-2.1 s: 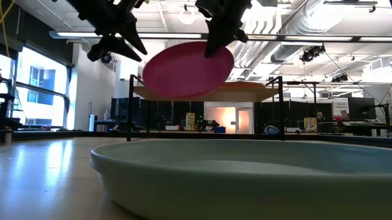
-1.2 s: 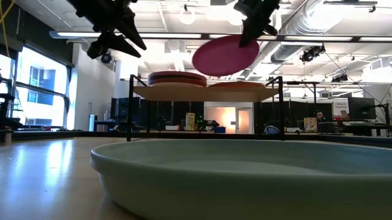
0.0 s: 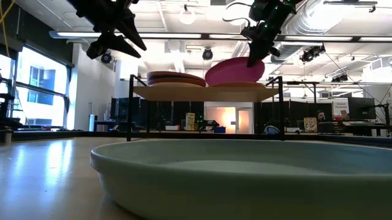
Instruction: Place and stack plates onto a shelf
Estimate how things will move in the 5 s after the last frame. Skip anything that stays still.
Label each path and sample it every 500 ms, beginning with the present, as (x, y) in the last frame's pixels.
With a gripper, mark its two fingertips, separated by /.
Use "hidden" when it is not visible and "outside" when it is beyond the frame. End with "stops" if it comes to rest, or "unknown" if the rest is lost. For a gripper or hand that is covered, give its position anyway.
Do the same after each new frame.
pink plate: (235, 72) (236, 75) (236, 79) (236, 80) (236, 80) (236, 80) (236, 80) (236, 80) (236, 80) (236, 80) hidden
pale green plate: (257, 177) (257, 177) (257, 177) (257, 177) (257, 177) (257, 177) (257, 177) (257, 177) (266, 176) (268, 177) (234, 141)
robot's left gripper: (141, 57)/(146, 51) (142, 59)/(146, 54) (142, 60)/(146, 55) (142, 58)/(146, 52) (139, 51)/(142, 43) (150, 54)/(153, 43) (153, 88)/(157, 77) (153, 125)/(158, 115) (162, 144)/(168, 134) (159, 164)/(166, 155) (156, 166)/(157, 165)
robot's right gripper: (248, 67)/(248, 67) (250, 68)/(251, 68) (249, 67)/(252, 69) (264, 60)/(267, 61) (271, 39)/(275, 42) (274, 21)/(278, 26) (276, 10)/(281, 15) (276, 5)/(281, 11) stops

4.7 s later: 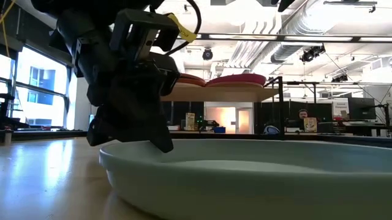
pale green plate: (266, 178) (213, 117) (211, 50) (207, 33) (200, 38) (194, 44) (187, 50) (184, 52) (185, 52) (187, 54) (194, 58)
robot's left gripper: (158, 165)/(164, 157) (156, 165)/(157, 165) (176, 105)/(176, 105) (178, 68)/(178, 68) (174, 67)/(174, 67) (171, 54)/(171, 54) (165, 55)/(165, 55) (162, 57)/(162, 57) (163, 57)/(163, 57) (163, 56)/(164, 55) (163, 57)/(167, 53)
robot's right gripper: (274, 6)/(280, 11) (274, 6)/(280, 11) (274, 7)/(279, 12) (257, 15)/(261, 19) (239, 22)/(244, 26) (230, 20)/(233, 24) (224, 30)/(228, 34) (217, 41)/(221, 44) (214, 50)/(217, 52) (216, 52)/(217, 52) (220, 54)/(220, 54)

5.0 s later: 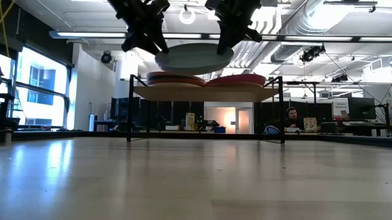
pale green plate: (194, 58) (210, 54) (229, 57) (236, 66) (235, 72) (234, 76) (234, 78) stops
robot's left gripper: (163, 57)/(167, 53) (164, 57)/(169, 52) (166, 55)/(172, 50) (164, 57)/(170, 53) (163, 58)/(169, 54) (163, 58)/(168, 54) (163, 58)/(168, 54) (162, 59)/(167, 55) (160, 59)/(165, 54) (158, 54)/(162, 48) (157, 48)/(161, 42)
robot's right gripper: (220, 54)/(220, 54) (231, 50)/(231, 50) (249, 52)/(249, 52) (257, 62)/(257, 62) (253, 71)/(253, 71) (252, 72)/(252, 72) (251, 72)/(254, 73) (265, 62)/(269, 64) (294, 41)/(296, 45) (352, 61)/(354, 67) outside

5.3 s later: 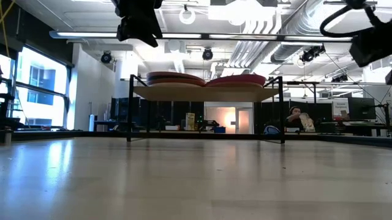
white plate: hidden hidden hidden (390, 141) (373, 123) (322, 77) (278, 48) (251, 40) (239, 57) (235, 67) (235, 73)
robot's left gripper: (157, 47)/(160, 39) (157, 46)/(161, 38) (157, 46)/(160, 38) (157, 46)/(160, 39) (158, 50)/(161, 43) (158, 56)/(162, 51) (163, 57)/(168, 52) (161, 60)/(166, 55) stops
robot's right gripper: outside outside outside outside outside (350, 81)/(350, 81) (283, 57)/(283, 57) (268, 36)/(268, 36) (261, 55)/(261, 55) (254, 63)/(254, 63) (254, 70)/(254, 70)

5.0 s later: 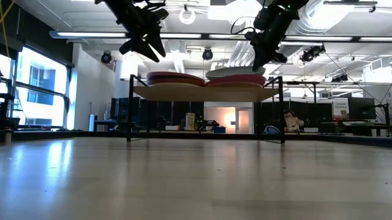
robot's left gripper: (159, 61)/(165, 57) (159, 61)/(165, 57) (158, 62)/(163, 58) (158, 62)/(164, 58) (158, 62)/(164, 58) (158, 62)/(164, 58) (158, 62)/(164, 58) (159, 60)/(165, 57) (166, 31)/(170, 26) (134, 19)/(133, 11) (119, 48)/(117, 40)
robot's right gripper: (254, 70)/(254, 70) (252, 71)/(252, 71) (253, 72)/(253, 72) (253, 72)/(253, 72) (253, 72)/(253, 72) (252, 72)/(256, 74) (253, 48)/(257, 53) (258, 5)/(259, 10) (276, 16)/(276, 22) (290, 33)/(289, 39) (289, 58)/(288, 65)

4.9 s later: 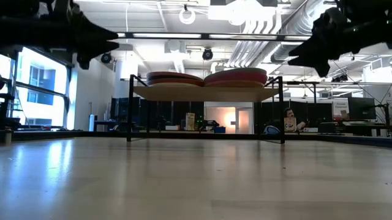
robot's left gripper: (120, 44)/(119, 37) (117, 62)/(115, 55) (117, 63)/(115, 57) (116, 67)/(115, 62) (116, 67)/(115, 62) (112, 57)/(110, 51) (107, 44)/(103, 36) (106, 47)/(103, 40) stops
robot's right gripper: (289, 55)/(288, 62) (295, 83)/(294, 90) (296, 86)/(293, 93) (296, 89)/(294, 96) (296, 89)/(294, 96) (302, 71)/(297, 79) (327, 38)/(315, 48) (332, 26)/(320, 37) stops

